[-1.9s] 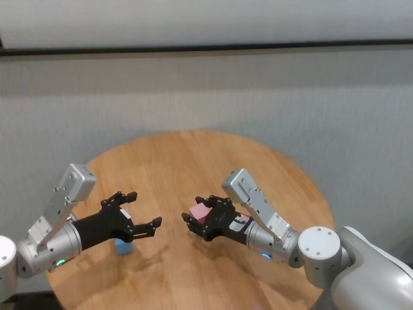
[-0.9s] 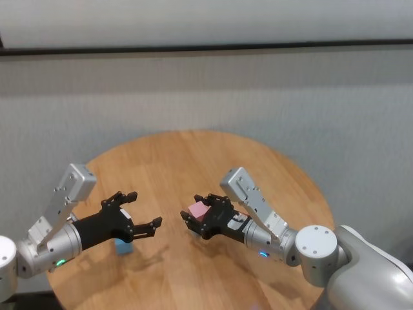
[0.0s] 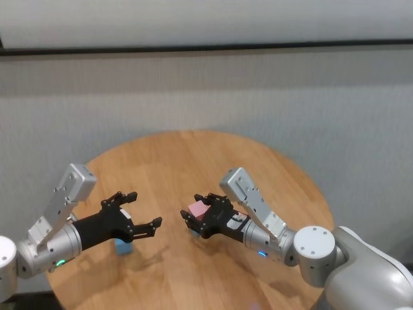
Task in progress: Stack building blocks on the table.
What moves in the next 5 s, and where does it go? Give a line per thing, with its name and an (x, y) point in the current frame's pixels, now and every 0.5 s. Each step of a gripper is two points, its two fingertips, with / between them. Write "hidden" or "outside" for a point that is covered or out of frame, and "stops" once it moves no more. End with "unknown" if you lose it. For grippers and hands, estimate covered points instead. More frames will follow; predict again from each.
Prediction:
robot's left gripper: (137, 190)/(161, 214) (137, 190)/(161, 214) (137, 190)/(161, 214) (137, 190)/(161, 214) (128, 189)/(151, 214) (115, 198)/(137, 225) (116, 213)/(135, 240) (117, 218)/(136, 244) (122, 222)/(140, 248) (125, 224)/(142, 249) (127, 228)/(139, 247)
robot's right gripper: (180, 213)/(193, 200) (179, 209)/(197, 191) (191, 181)/(217, 159) (228, 159)/(257, 137) (243, 161)/(273, 139) stops

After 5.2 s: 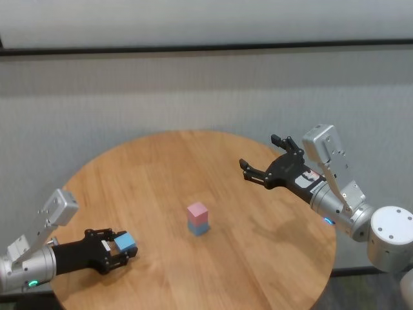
light blue cube block: (126, 245) (141, 225) (159, 209) (184, 207) (189, 201) (196, 203) stops
robot's left gripper: (128, 230)/(138, 245) (134, 218)/(142, 228) (163, 196)/(171, 208) (186, 191)/(193, 203) (193, 189)/(200, 200) (199, 188)/(206, 200) (203, 189)/(210, 200) (203, 188)/(210, 200) (202, 188)/(210, 199) (201, 188)/(209, 199) (199, 186)/(207, 197)

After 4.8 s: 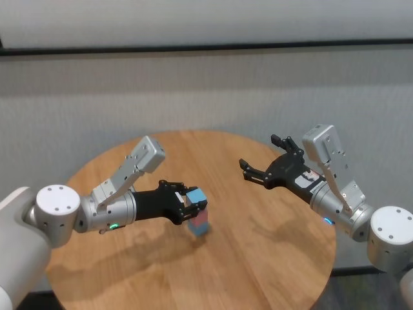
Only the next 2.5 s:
robot's left gripper: (200, 186)/(207, 197) (199, 184)/(209, 198) (196, 178)/(212, 201) (184, 167)/(204, 194) (160, 161)/(182, 186) (145, 167)/(168, 193)

